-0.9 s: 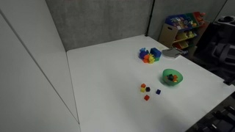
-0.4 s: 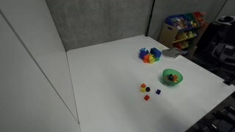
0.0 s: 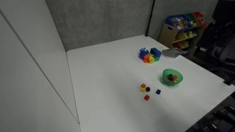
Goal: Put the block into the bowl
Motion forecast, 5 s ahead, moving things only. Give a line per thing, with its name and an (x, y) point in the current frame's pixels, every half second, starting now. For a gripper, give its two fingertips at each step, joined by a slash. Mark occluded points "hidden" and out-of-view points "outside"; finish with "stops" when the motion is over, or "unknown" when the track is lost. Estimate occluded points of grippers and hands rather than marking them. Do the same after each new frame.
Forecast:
red block: (147, 98) (147, 98) (147, 98) (147, 98) (147, 98) (147, 98) (147, 98) (147, 98) (146, 98) (150, 93) (159, 84)
gripper: (219, 47)/(203, 56) (192, 53)/(178, 59) (177, 62)/(165, 66) (165, 74)/(155, 79) (162, 78)/(153, 83) (159, 86)/(151, 92) (157, 89)/(149, 94) (154, 92)/(146, 98) (150, 96)/(145, 99) (146, 93)/(144, 95) (152, 81)/(149, 82)

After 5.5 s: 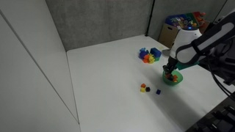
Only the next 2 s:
red block: (168, 76) (170, 78) stops
gripper: (170, 74)/(167, 74) (181, 72)/(174, 73) (186, 68)/(175, 69) (200, 53)/(188, 56) (220, 34)/(208, 38)

